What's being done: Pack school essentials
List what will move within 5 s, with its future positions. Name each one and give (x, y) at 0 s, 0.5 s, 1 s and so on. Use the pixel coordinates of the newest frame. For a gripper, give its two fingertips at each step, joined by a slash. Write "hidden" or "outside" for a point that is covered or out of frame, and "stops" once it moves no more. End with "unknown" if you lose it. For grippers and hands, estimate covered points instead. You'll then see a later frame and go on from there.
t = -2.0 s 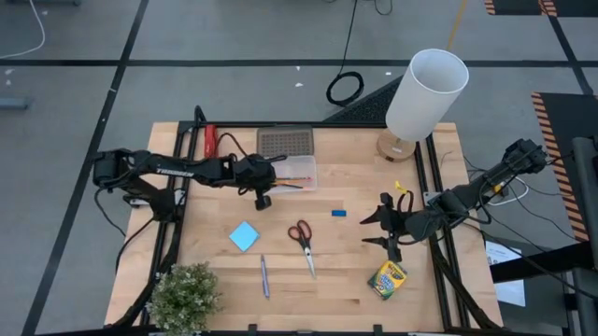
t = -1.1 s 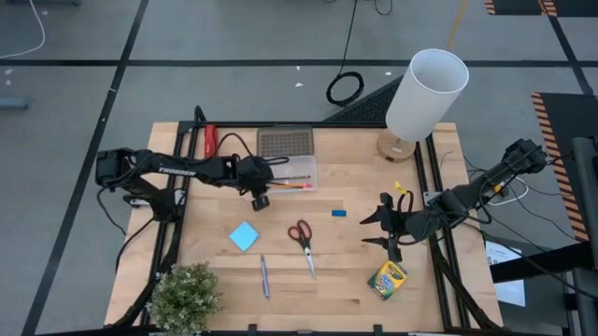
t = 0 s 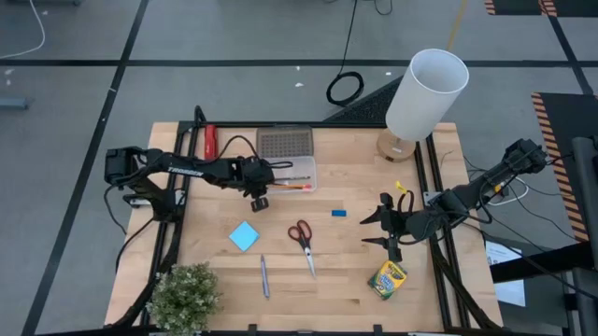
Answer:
robot's left gripper: (266, 184)/(267, 188) (267, 185)/(267, 187) (270, 185)/(270, 187) (271, 179)/(273, 186) (280, 189)/(282, 198) (275, 249)/(271, 259) (273, 270)/(266, 277) (268, 271)/(261, 276) (268, 269)/(262, 273) (268, 267)/(266, 269) (281, 241)/(279, 243)
robot's right gripper: (362, 240)/(361, 224) (362, 240)/(361, 224) (362, 240)/(361, 224) (362, 239)/(361, 223) (352, 233)/(352, 219) stops

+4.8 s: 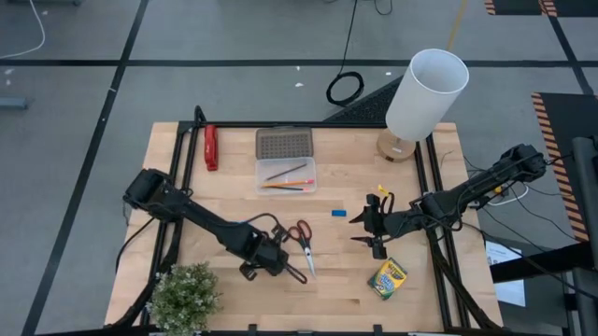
lavender pen: hidden hidden (281, 187) (285, 176) (285, 172) (284, 172) (281, 173) (279, 177) (281, 181) stops
robot's left gripper: (276, 253)/(274, 255) (286, 215)/(285, 218) (293, 182)/(293, 184) (289, 172)/(290, 175) (282, 169)/(283, 172) (277, 170)/(278, 172) (276, 172)/(277, 175) (276, 175)/(277, 178) (277, 173)/(279, 180) (288, 172)/(290, 180) (287, 181)/(288, 189)
robot's right gripper: (351, 238)/(350, 223) (351, 238)/(350, 223) (351, 238)/(350, 223) (351, 238)/(350, 223) (351, 238)/(350, 223) (351, 237)/(350, 223) (351, 237)/(350, 223) (351, 237)/(350, 223) (351, 237)/(350, 223) (350, 233)/(350, 218) (348, 221)/(349, 207)

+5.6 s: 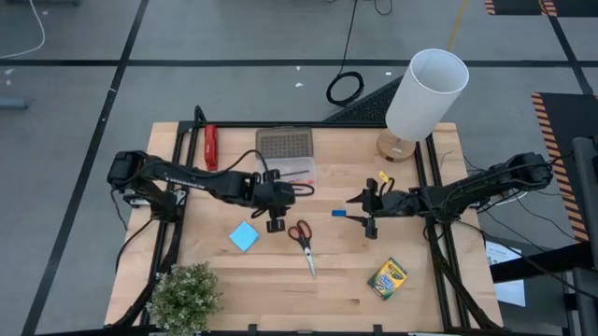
red-handled scissors: (304, 246) (304, 246) (304, 246) (304, 246) (306, 241) (308, 233) (308, 215) (304, 198) (299, 185) (293, 172) (291, 172)
robot's left gripper: (289, 199)/(290, 208) (298, 232)/(296, 240) (294, 237)/(292, 245) (293, 231)/(292, 239) (292, 236)/(292, 237) (294, 232)/(294, 233) (291, 214)/(291, 215) (287, 197)/(287, 198) (282, 183)/(282, 184) (274, 175)/(275, 176) (273, 173)/(274, 174)

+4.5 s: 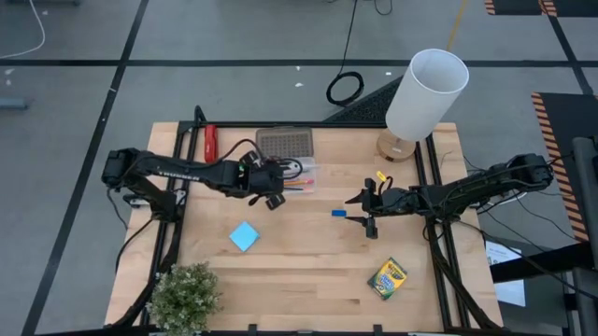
robot's left gripper: (274, 175)/(275, 176) (273, 173)/(274, 174) (271, 179)/(272, 180) (270, 184)/(271, 185) (273, 183)/(274, 184) (274, 183)/(276, 185) (274, 182)/(277, 186) (284, 184)/(287, 188) (281, 187)/(283, 192) (274, 185)/(276, 191) (280, 195)/(280, 201)

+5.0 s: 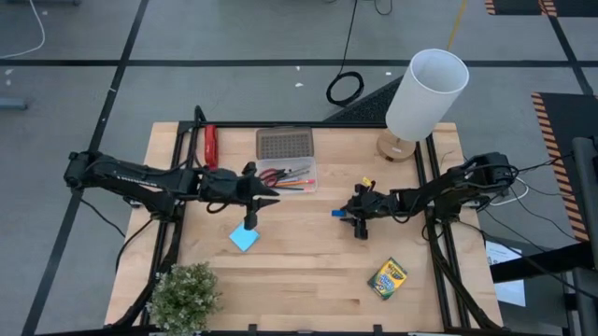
robot's left gripper: (280, 195)/(280, 201) (280, 195)/(280, 201) (280, 195)/(281, 201) (290, 205)/(290, 211) (301, 215)/(299, 224) (313, 215)/(310, 230) (326, 218)/(323, 229) (330, 218)/(327, 229) stops

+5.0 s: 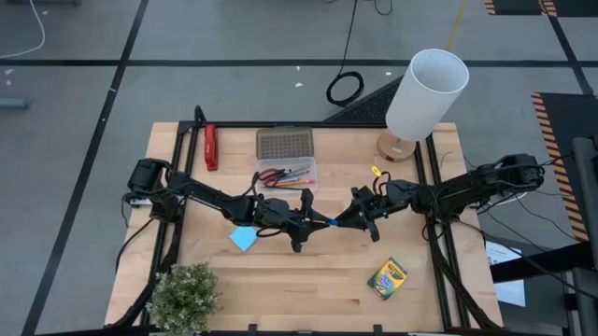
blue eraser: (334, 222) (334, 221) (334, 219) (330, 196) (328, 210) (328, 219) (329, 214) stops
robot's left gripper: (331, 221)/(329, 225) (333, 222)/(332, 226) (333, 219)/(332, 221) (328, 197)/(329, 199) (327, 213)/(327, 214) (325, 219)/(325, 220) (326, 212)/(327, 213) (328, 208)/(328, 209) (327, 212)/(327, 213) (327, 211)/(327, 213) (314, 190)/(316, 201)
robot's right gripper: (337, 223)/(335, 219) (337, 223)/(335, 219) (338, 226)/(335, 217) (344, 219)/(347, 198) (345, 225)/(346, 220) (340, 221)/(341, 219) (338, 219)/(339, 220) (329, 215)/(330, 216) stops

